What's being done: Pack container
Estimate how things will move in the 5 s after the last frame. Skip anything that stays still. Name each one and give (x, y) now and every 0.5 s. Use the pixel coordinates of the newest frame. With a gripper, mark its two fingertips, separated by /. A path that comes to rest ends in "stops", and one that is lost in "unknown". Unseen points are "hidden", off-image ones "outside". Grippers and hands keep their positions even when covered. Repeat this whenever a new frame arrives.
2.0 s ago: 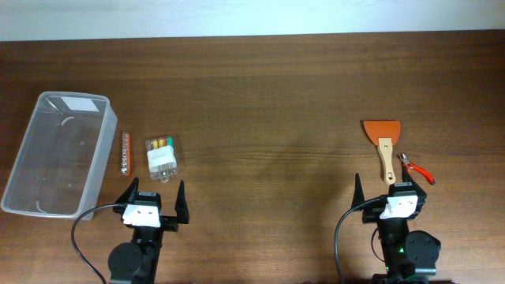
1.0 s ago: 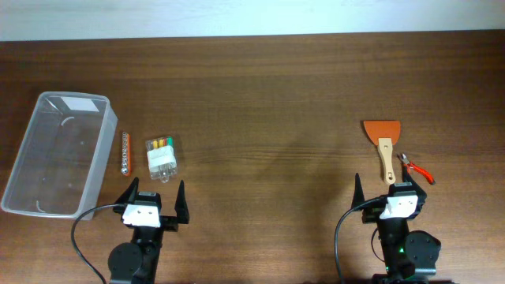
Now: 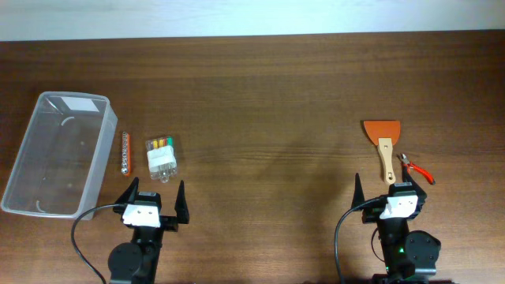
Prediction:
robot's left gripper: (138, 179)/(181, 182) (138, 179)/(181, 182) (140, 180)/(182, 183) (118, 165)/(163, 161) (66, 181)/(110, 157) (34, 218)/(56, 173) (31, 241)/(41, 198) (26, 238)/(38, 198) (39, 221)/(55, 185) (41, 218)/(55, 188) (45, 213)/(54, 195)
robot's right gripper: (358, 174)/(401, 170) (358, 174)/(401, 170) (358, 174)/(401, 170) (354, 173)/(392, 172) (354, 160)/(394, 164) (353, 145)/(393, 150) (357, 149)/(397, 152) (357, 149)/(397, 152) (357, 150)/(397, 153) stops

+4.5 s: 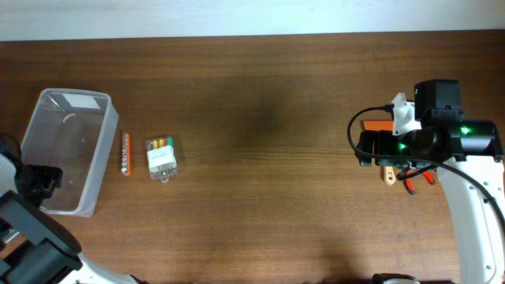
clear plastic bin: (63, 151) (65, 148) (67, 145) (72, 143) (115, 115) (172, 78) (230, 116) (253, 145) (253, 150) stops
robot's left gripper: (41, 218)/(55, 188) (45, 213)/(54, 195) (54, 212)/(57, 207) (59, 206)/(60, 203) (53, 178)/(54, 177) (110, 106)/(111, 105) (191, 133)/(192, 133) (194, 155)/(195, 155) (183, 159)/(206, 157) (153, 123)/(185, 123) (63, 134)/(108, 121)
robot's right gripper: (357, 152)/(397, 155) (357, 154)/(397, 157) (357, 155)/(397, 158) (357, 155)/(397, 158) (365, 150)/(407, 152) (380, 135)/(427, 140) (383, 134)/(430, 140) stops

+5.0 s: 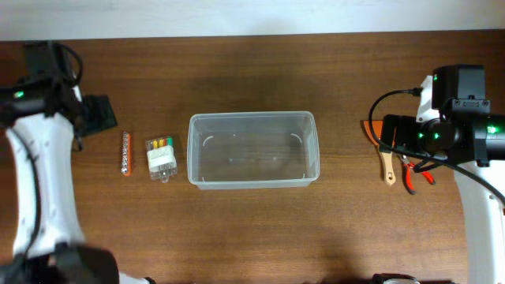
orange socket rail: (125, 153) (125, 153) (125, 153) (125, 153) (126, 153) (128, 154) (129, 154) (117, 132) (196, 107) (245, 130) (249, 150)
robot's left gripper: (63, 134)/(108, 121) (87, 153)/(126, 145) (98, 160)/(135, 157) (107, 155)/(142, 152) (112, 156)/(141, 153) (126, 156)/(134, 155) (128, 156)/(132, 155) (120, 145)/(125, 144) (190, 92)/(195, 95) (251, 126)/(253, 130) (249, 142)/(256, 155)

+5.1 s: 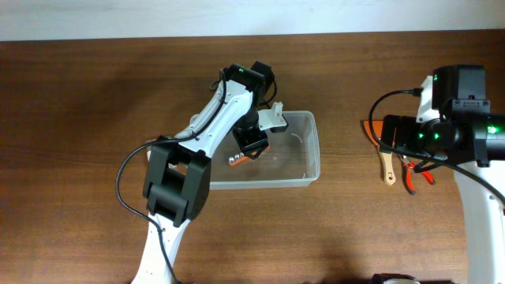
clear pack of colourful tools: (161, 158) (161, 158) (161, 158) (161, 158) (160, 158) (160, 159) (156, 145) (152, 131) (183, 125) (234, 133) (239, 147)
robot's left gripper: (248, 140)/(257, 157) (210, 89)/(236, 120) (108, 114)/(149, 114) (141, 150)/(175, 147) (146, 156)/(179, 151) (152, 156)/(172, 153) (152, 156)/(172, 153) (150, 150)/(171, 147) (170, 96)/(192, 105) (250, 120)/(257, 143) (247, 149)/(254, 167)

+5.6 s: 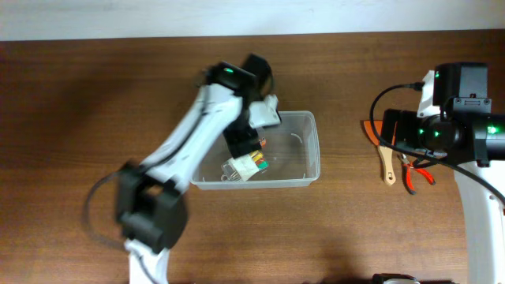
robot's left gripper: (231, 121)/(246, 154) (74, 76)/(125, 89) (60, 135)/(103, 123) (62, 136)/(105, 123) (62, 137)/(105, 124) (66, 138)/(109, 126) (69, 137)/(111, 125) (69, 137)/(111, 125) (69, 137)/(111, 125) (70, 140)/(113, 129) (71, 142)/(113, 130)
robot's right gripper: (384, 129)/(432, 135) (439, 156)/(495, 179) (429, 157)/(481, 176) (398, 152)/(440, 163) (375, 157)/(412, 160) (367, 160)/(401, 163) (365, 163)/(397, 166) (373, 164)/(389, 166) (375, 165)/(387, 166) (378, 165)/(384, 165) (379, 165)/(382, 165)

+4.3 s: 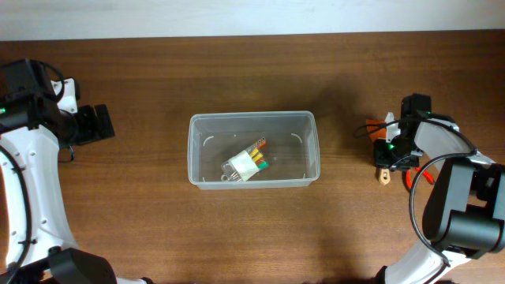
orange scraper with wooden handle: (384, 149) (382, 149) (387, 136) (316, 97) (277, 122) (267, 150) (278, 155) stops
robot's right gripper: (376, 165)/(385, 166) (379, 165)/(382, 165) (382, 163)/(386, 163) (340, 103)/(343, 100) (277, 147)/(278, 143) (277, 169)/(283, 138) (325, 95)/(365, 69) (432, 127)/(480, 141) (386, 169)/(424, 175) (376, 173)/(411, 179) (375, 175)/(410, 180)

